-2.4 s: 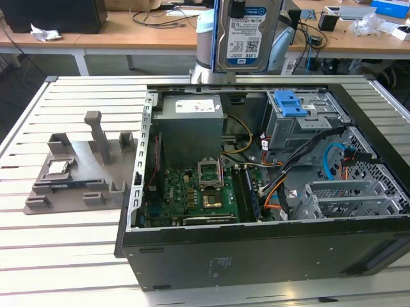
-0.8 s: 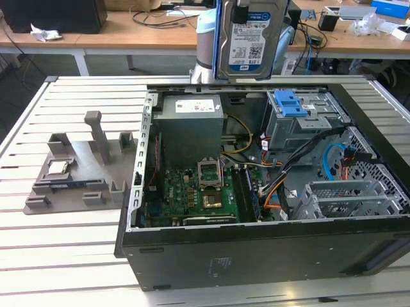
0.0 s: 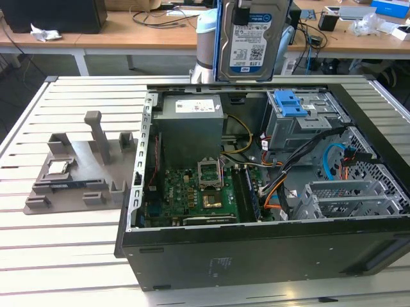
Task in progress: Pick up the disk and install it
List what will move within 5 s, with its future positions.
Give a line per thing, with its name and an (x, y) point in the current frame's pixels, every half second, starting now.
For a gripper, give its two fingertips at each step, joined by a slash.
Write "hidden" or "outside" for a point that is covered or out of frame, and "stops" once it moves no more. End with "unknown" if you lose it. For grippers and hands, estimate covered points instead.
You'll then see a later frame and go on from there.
hard disk in blue caddy: (253, 35) (255, 38) (258, 43) (259, 45) (260, 47) (261, 49) (263, 50) (265, 52) (266, 54) (267, 56) (269, 58)
black robot gripper: (241, 25)/(240, 19) (243, 28)/(242, 22) (246, 33)/(245, 26) (248, 35)/(246, 28) (249, 37)/(247, 30) (249, 39)/(248, 32) (251, 41)/(250, 34) (252, 44)/(251, 36) (253, 45)/(252, 38) (255, 47)/(254, 40) (256, 49)/(255, 42)

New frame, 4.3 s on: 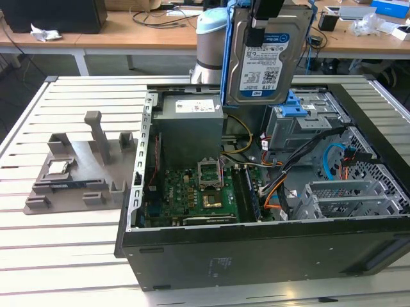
hard disk in blue caddy: (266, 55) (268, 57) (270, 60) (272, 64) (275, 67) (277, 71) (279, 74) (281, 78) (284, 82) (286, 85) (289, 89)
black robot gripper: (254, 46)/(253, 39) (256, 48)/(254, 41) (257, 51)/(256, 44) (259, 55)/(258, 48) (261, 59)/(259, 52) (263, 63)/(261, 55) (265, 67)/(263, 59) (267, 70)/(265, 63) (269, 74)/(267, 66) (271, 78)/(269, 70) (274, 83)/(271, 74)

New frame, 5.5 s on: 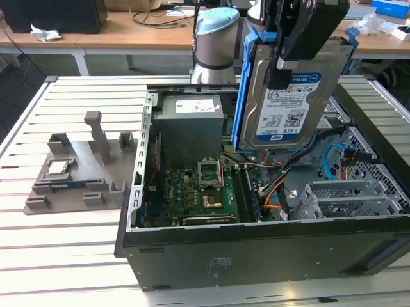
hard disk in blue caddy: (292, 95) (301, 100) (313, 103) (333, 106) (347, 109) (358, 110) (368, 111) (378, 111) (387, 112) (394, 113) (401, 119)
black robot gripper: (277, 88)/(274, 80) (286, 94)/(283, 85) (299, 98)/(295, 89) (320, 101)/(316, 92) (336, 104)/(331, 95) (349, 105)/(344, 96) (360, 106)/(355, 97) (371, 106)/(366, 97) (382, 107)/(376, 98) (389, 110)/(383, 101) (397, 116)/(391, 107)

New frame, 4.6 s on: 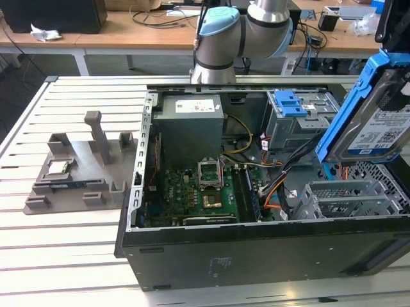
hard disk in blue caddy: (395, 113) (402, 120) (407, 130) (409, 139) (406, 142) (406, 142) (404, 144) (398, 149) (391, 153) (385, 156) (379, 158)
black robot gripper: (390, 110)/(384, 101) (399, 118)/(393, 109) (405, 128)/(399, 119) (409, 138)/(404, 129) (407, 140)/(401, 131) (407, 141)/(400, 131) (406, 142)/(399, 133) (400, 148)/(394, 138) (394, 153)/(388, 144) (388, 156)/(383, 147) (382, 157)/(376, 149)

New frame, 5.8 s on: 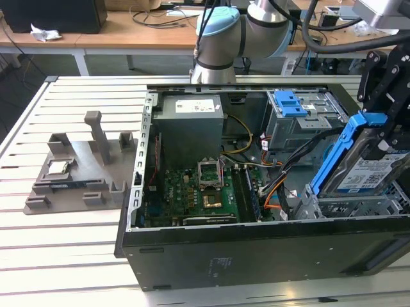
hard disk in blue caddy: (370, 161) (366, 165) (363, 169) (359, 174) (352, 183) (338, 202) (336, 206) stops
black robot gripper: (371, 159)/(366, 152) (367, 164)/(363, 156) (364, 169)/(359, 161) (360, 173)/(356, 165) (359, 176)/(352, 166) (360, 178)/(348, 162) (358, 176)/(348, 163) (354, 168)/(351, 165) (354, 168)/(351, 165) (357, 167)/(354, 164) (364, 165)/(361, 162)

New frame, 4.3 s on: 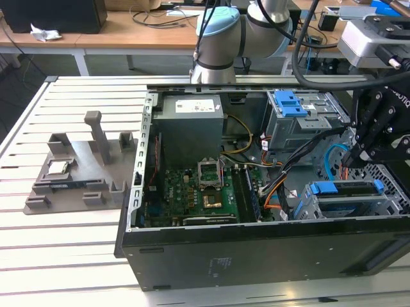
black robot gripper: (354, 168)/(351, 165) (361, 166)/(358, 163) (369, 164)/(366, 161) (375, 159)/(372, 157) (376, 158)/(372, 156) (377, 160)/(371, 152) (380, 163)/(368, 146) (377, 164)/(365, 149) (373, 164)/(362, 152) (371, 165)/(361, 155) (372, 167)/(364, 159)

